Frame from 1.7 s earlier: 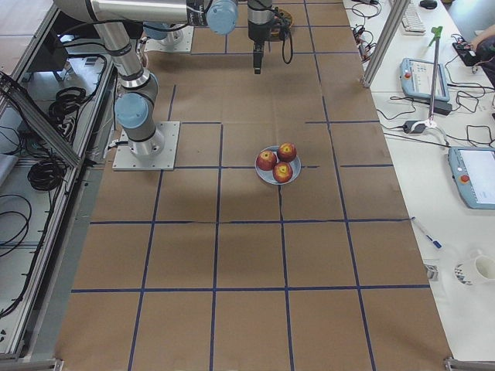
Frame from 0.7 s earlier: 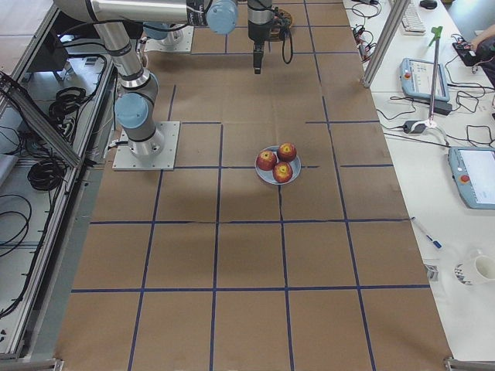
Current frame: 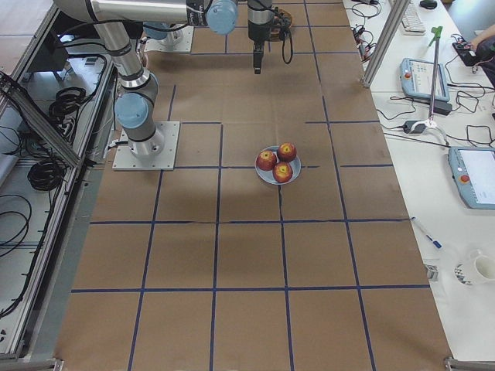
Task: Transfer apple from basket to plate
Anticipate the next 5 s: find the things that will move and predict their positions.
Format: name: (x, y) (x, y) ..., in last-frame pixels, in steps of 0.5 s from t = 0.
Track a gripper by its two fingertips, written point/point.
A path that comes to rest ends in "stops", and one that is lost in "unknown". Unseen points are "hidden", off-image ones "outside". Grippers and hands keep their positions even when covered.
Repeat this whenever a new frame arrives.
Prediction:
robot's left gripper: outside outside outside/(260, 1) (274, 3)/(271, 10) (283, 7)/(279, 15) (281, 13)/(277, 21) (278, 19)/(274, 26) (275, 22)/(271, 30) (272, 24)/(269, 30) (275, 22)/(272, 27) (279, 26)/(278, 32)

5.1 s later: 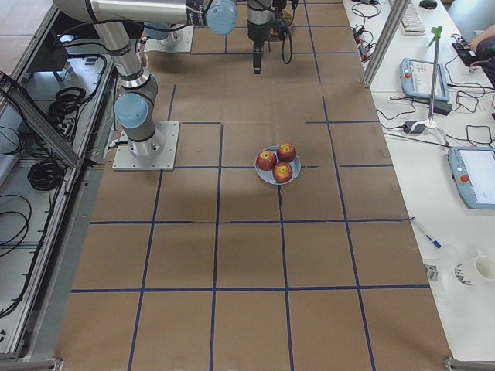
red-yellow apple: hidden (273, 60) (270, 70) (270, 77) stops
robot's left gripper: (279, 30)/(277, 36) (273, 57)/(272, 64) (269, 75)/(269, 82) (269, 78)/(268, 85) (269, 79)/(268, 87) (269, 75)/(267, 87) (271, 66)/(269, 78) (270, 33)/(268, 44) (271, 12)/(266, 20) outside outside
robot's right gripper: (260, 59)/(257, 74) (260, 59)/(257, 74) (259, 59)/(257, 74) (259, 59)/(257, 74) (259, 59)/(257, 74) (259, 59)/(257, 74) (260, 59)/(257, 74) (260, 59)/(257, 74) (260, 58)/(257, 73) (261, 51)/(259, 65) (267, 43)/(265, 56)

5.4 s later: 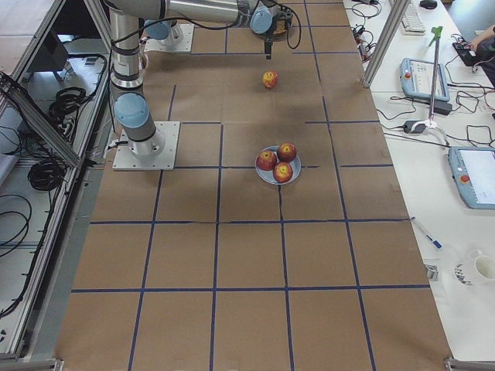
red-yellow apple: (270, 79) (270, 79) (270, 79) (271, 77) (277, 70) (282, 63) (287, 83) (286, 113) (282, 133) (282, 141) (282, 150)
robot's right gripper: (271, 48)/(269, 60) (274, 63)/(272, 75) (273, 76)/(272, 87) (272, 79)/(271, 88) (276, 75)/(276, 83) (283, 63)/(283, 71) (291, 77)/(292, 86) (287, 113)/(289, 124) (282, 136)/(283, 148) (283, 148)/(284, 159) (283, 150)/(284, 162)

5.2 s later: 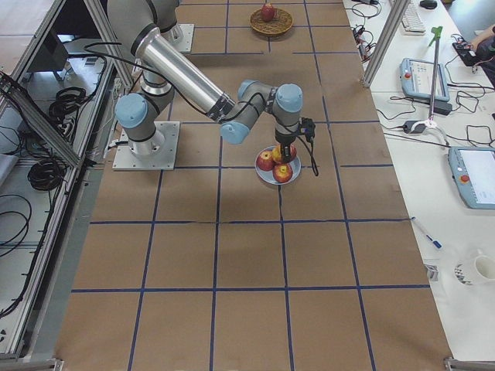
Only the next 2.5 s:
robot's right gripper: (283, 150)/(284, 163) (285, 143)/(287, 162) (286, 114)/(288, 133) (271, 74)/(270, 90) (259, 59)/(258, 74) (257, 57)/(256, 72)

